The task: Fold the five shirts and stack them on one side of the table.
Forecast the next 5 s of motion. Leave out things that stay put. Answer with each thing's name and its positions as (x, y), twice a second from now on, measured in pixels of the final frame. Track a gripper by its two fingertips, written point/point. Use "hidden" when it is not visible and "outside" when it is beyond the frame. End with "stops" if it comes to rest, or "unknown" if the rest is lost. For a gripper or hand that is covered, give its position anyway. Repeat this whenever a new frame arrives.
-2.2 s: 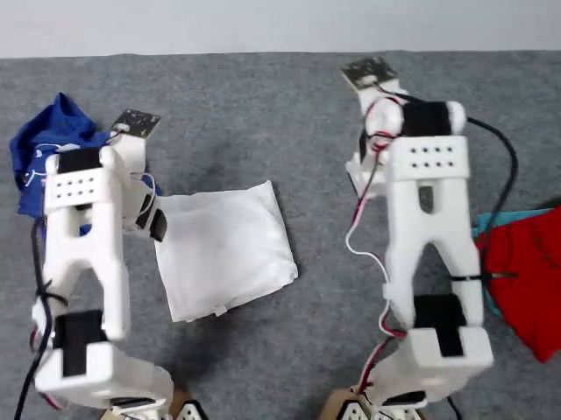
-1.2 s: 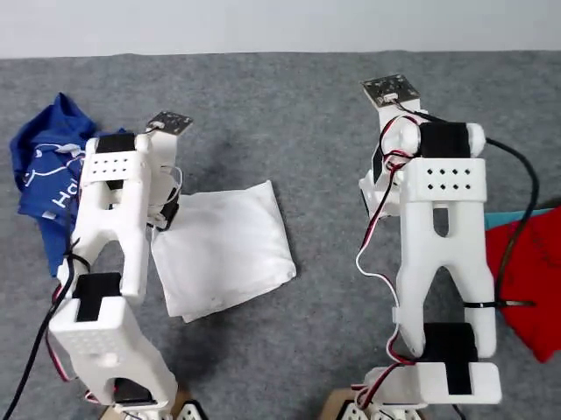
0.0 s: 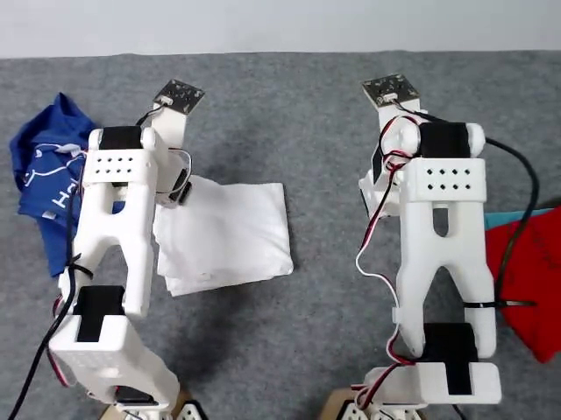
left gripper: (181, 203)/(168, 202) (178, 204)/(161, 203) (185, 236)/(174, 235) (189, 253)/(180, 251) (183, 243)/(174, 242) (107, 246)/(97, 246) (46, 257)/(36, 257) (39, 261)/(30, 262) (41, 262)/(32, 263) stops
right gripper: (372, 215)/(380, 213) (346, 218)/(355, 215) (330, 219)/(339, 216) (330, 219)/(339, 216) (330, 219)/(339, 216) (301, 241)/(310, 237) (271, 264)/(280, 260) (265, 251)/(274, 246) (265, 218)/(274, 213) (266, 192)/(275, 187) (267, 176)/(276, 172)

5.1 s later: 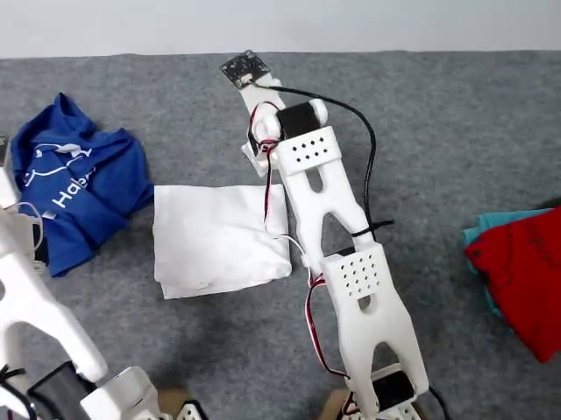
white folded shirt: (220, 238) (220, 238) (220, 238) (221, 238) (222, 239) (222, 239) (222, 239) (222, 239) (246, 249) (288, 235) (307, 213)
left gripper: (43, 262)/(34, 264) (43, 262)/(34, 264) (52, 262)/(43, 264) (53, 261)/(44, 262) (52, 260)/(43, 262) (56, 263)/(47, 265) (61, 269)/(53, 271) stops
right gripper: (267, 173)/(276, 169) (259, 196)/(267, 192) (247, 245)/(256, 241) (239, 249)/(248, 244) (247, 252)/(267, 246) (259, 258)/(300, 247) (251, 255)/(294, 243) (251, 265)/(273, 258) (281, 270)/(290, 266) (339, 241)/(346, 236) (361, 206)/(369, 200)

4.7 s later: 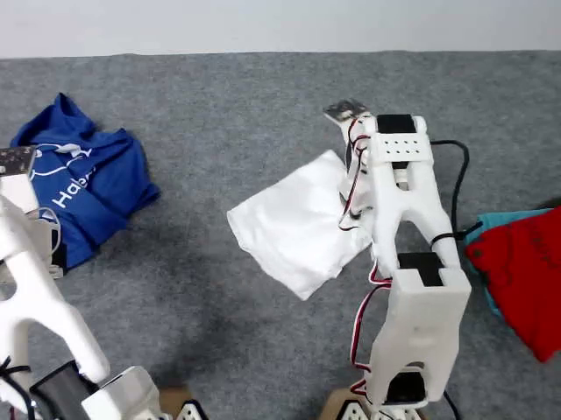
white folded shirt: (306, 222) (308, 206) (309, 197) (309, 197) (309, 197) (307, 196) (303, 194) (318, 181) (376, 166) (447, 178) (504, 212)
left gripper: (61, 269)/(53, 271) (62, 270)/(54, 272) (60, 268)/(52, 271) (56, 265)/(48, 268) (57, 267)/(48, 269) (57, 268)/(48, 270) (57, 268)/(48, 270) (57, 268)/(48, 270) (57, 268)/(48, 270) (61, 267)/(52, 268) (75, 261)/(66, 262)
right gripper: (365, 220)/(372, 215) (359, 197)/(368, 190) (352, 176)/(370, 168) (337, 174)/(378, 171) (320, 190)/(375, 193) (315, 193)/(354, 196) (312, 191)/(327, 192) (331, 169)/(340, 171) (392, 144)/(400, 147) (472, 152)/(480, 156) (529, 165)/(537, 169)

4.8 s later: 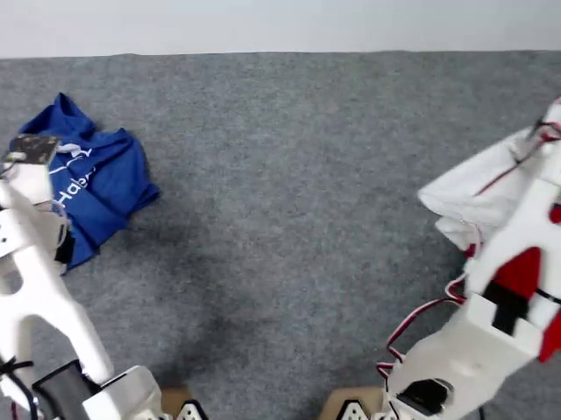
white folded shirt: (493, 192) (522, 242) (528, 254) (535, 265) (534, 266) (533, 269) stops
left gripper: (67, 264)/(58, 265) (88, 257)/(79, 257) (88, 257)/(79, 257) (88, 257)/(79, 257) (88, 258)/(79, 258) (88, 258)/(79, 258) (88, 258)/(79, 258) (86, 251)/(77, 252) (84, 243)/(72, 245) (90, 248)/(68, 251) (95, 253)/(63, 256)
right gripper: (529, 165)/(537, 169) outside outside outside outside outside outside outside outside outside (535, 271)/(543, 276)

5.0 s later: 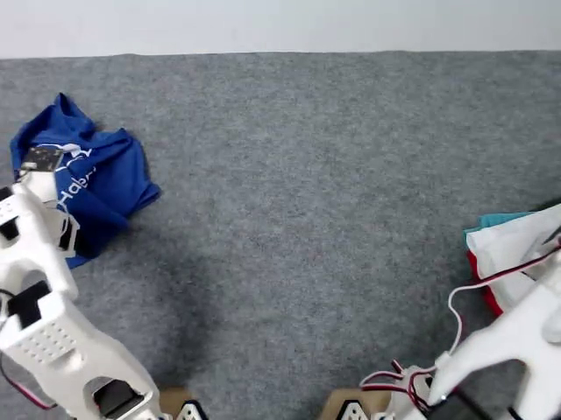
blue shirt with white print: (77, 181) (78, 178) (100, 164) (143, 176) (167, 199) (169, 212) stops
left gripper: (95, 253)/(63, 256) (82, 228)/(75, 230) (134, 188)/(127, 189) (213, 196)/(206, 195) (208, 197)/(196, 197) (121, 189)/(97, 195) (53, 224)/(31, 237) (57, 234)/(35, 246) (56, 234)/(35, 246) (57, 234)/(36, 245) (63, 231)/(41, 242)
right gripper: (535, 271)/(543, 276) (528, 272)/(536, 277) (523, 275)/(532, 281) (500, 275)/(509, 280) (438, 265)/(448, 268) (359, 248)/(372, 246) (290, 250)/(309, 235) (288, 264)/(310, 233) (293, 254)/(313, 224) (295, 249)/(311, 223) (285, 256)/(292, 250)

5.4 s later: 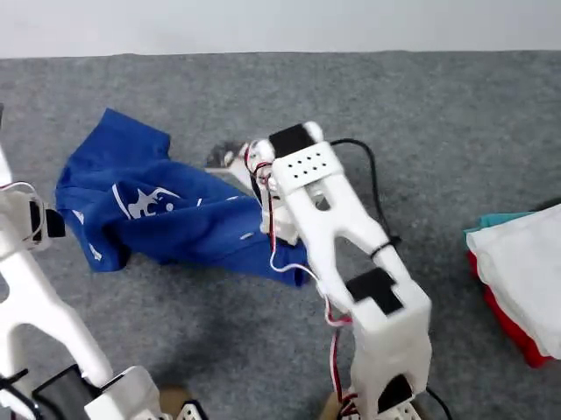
blue shirt with white print: (168, 209) (182, 203) (192, 204) (202, 205) (212, 199) (232, 202) (234, 245) (231, 289) (239, 261) (246, 247) (249, 233)
left gripper: (64, 231)/(41, 242) (104, 258)/(76, 260) (149, 264)/(124, 259) (193, 271)/(173, 259) (178, 225)/(171, 223) (126, 169)/(118, 168) (56, 187)/(42, 188) (48, 237)/(33, 234) (133, 226)/(123, 224) (166, 215)/(158, 213) (177, 184)/(170, 182)
right gripper: (289, 242)/(296, 236) (316, 197)/(323, 191) (331, 196)/(337, 190) (345, 195)/(351, 189) (360, 189)/(366, 183) (404, 185)/(411, 179) (470, 221)/(481, 212) (455, 245)/(467, 233) (392, 203)/(399, 196) (378, 187)/(385, 181) (386, 180)/(393, 174)

